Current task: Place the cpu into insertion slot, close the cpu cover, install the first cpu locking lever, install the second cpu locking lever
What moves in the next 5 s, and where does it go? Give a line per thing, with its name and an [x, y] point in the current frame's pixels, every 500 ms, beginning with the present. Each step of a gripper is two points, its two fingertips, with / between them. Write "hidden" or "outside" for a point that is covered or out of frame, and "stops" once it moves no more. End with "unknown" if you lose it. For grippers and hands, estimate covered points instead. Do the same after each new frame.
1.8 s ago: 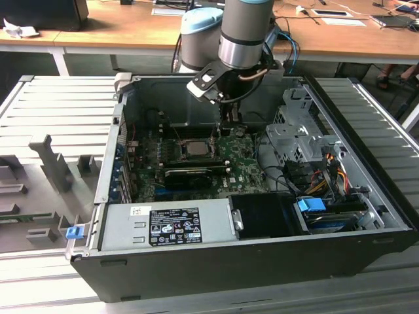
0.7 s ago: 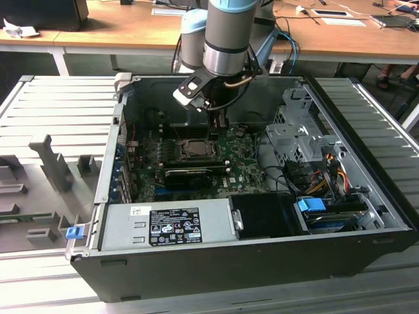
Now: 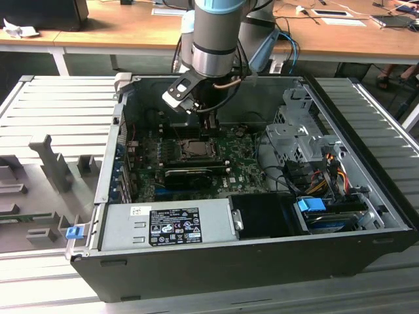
gripper: [205, 141]/[205, 141] [198, 141]/[198, 141] [196, 141]/[196, 141] [196, 141]/[196, 141] [196, 138]/[196, 138] [196, 133]/[196, 133] [197, 130]/[197, 129] stops

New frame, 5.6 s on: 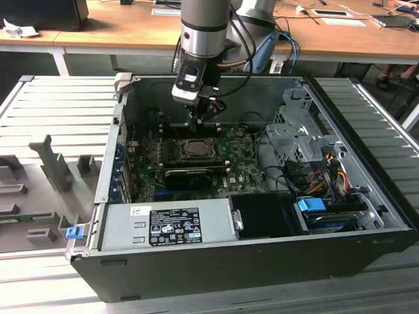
gripper: [197, 130]/[197, 130] [197, 130]/[197, 130] [197, 130]/[197, 130] [197, 130]/[197, 130] [197, 131]/[197, 131] [198, 130]/[198, 130] [195, 129]/[195, 129] [186, 130]/[186, 130] [176, 132]/[175, 132] [167, 132]/[167, 132] [166, 129]/[166, 129]

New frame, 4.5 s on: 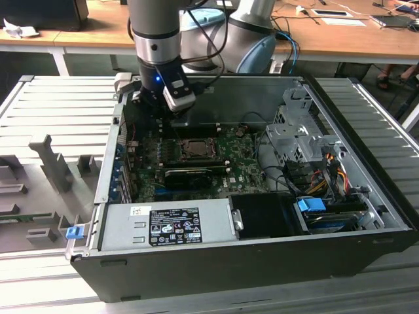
metal CPU locking lever: [174, 130] [174, 130] [174, 130] [174, 130] [177, 129] [179, 129] [183, 129] [189, 131] [195, 133] stops
gripper: [167, 132]/[167, 132] [166, 129]/[166, 129] [165, 127]/[165, 127] [165, 126]/[165, 126] [169, 125]/[169, 125] [174, 125]/[174, 125] [179, 125]/[179, 125] [187, 124]/[187, 124] [189, 128]/[188, 128] [192, 130]/[192, 130] [195, 132]/[195, 132]

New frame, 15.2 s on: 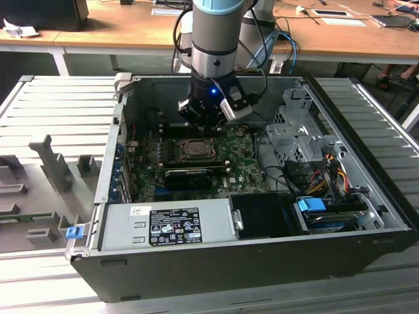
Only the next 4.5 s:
gripper: [207, 138]/[207, 138] [207, 144]/[207, 144] [207, 150]/[207, 150] [202, 153]/[202, 153] [194, 155]/[194, 155] [191, 157]/[191, 157] [184, 157]/[184, 157] stops

